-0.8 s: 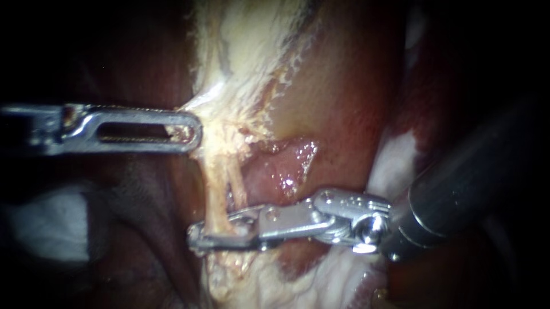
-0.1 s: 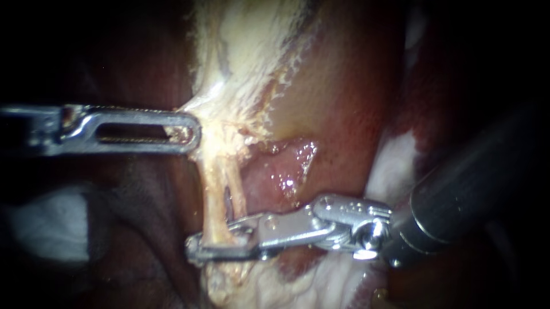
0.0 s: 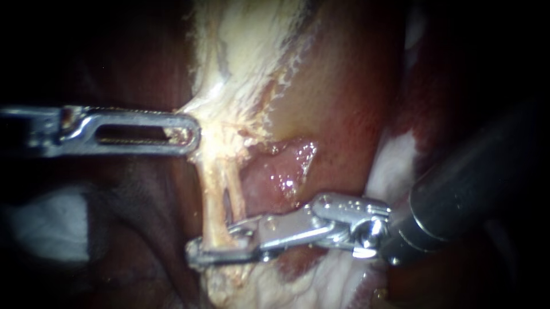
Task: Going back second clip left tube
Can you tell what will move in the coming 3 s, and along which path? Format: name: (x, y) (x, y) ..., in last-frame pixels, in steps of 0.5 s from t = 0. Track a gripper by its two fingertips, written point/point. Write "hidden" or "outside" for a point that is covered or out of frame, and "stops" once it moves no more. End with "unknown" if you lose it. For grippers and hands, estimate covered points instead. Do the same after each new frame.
white surgical clip: (220, 247) (217, 238) (222, 234) (223, 237) (224, 239) (230, 239) (247, 245)
pale gallbladder with tubes: (242, 95) (242, 94) (243, 94) (243, 94) (243, 96) (247, 97) (266, 100)
left gripper: (199, 136)/(195, 130) (202, 136)/(198, 129) (202, 138)/(198, 132) (199, 136)/(195, 129) (201, 137)/(196, 130) (207, 139)/(203, 132) (253, 151)/(247, 145)
right gripper: (190, 246)/(189, 258) (189, 226)/(194, 284) (190, 211)/(199, 271) (248, 198)/(258, 259) (303, 174)/(314, 240) (331, 159)/(341, 228) (332, 161)/(342, 230)

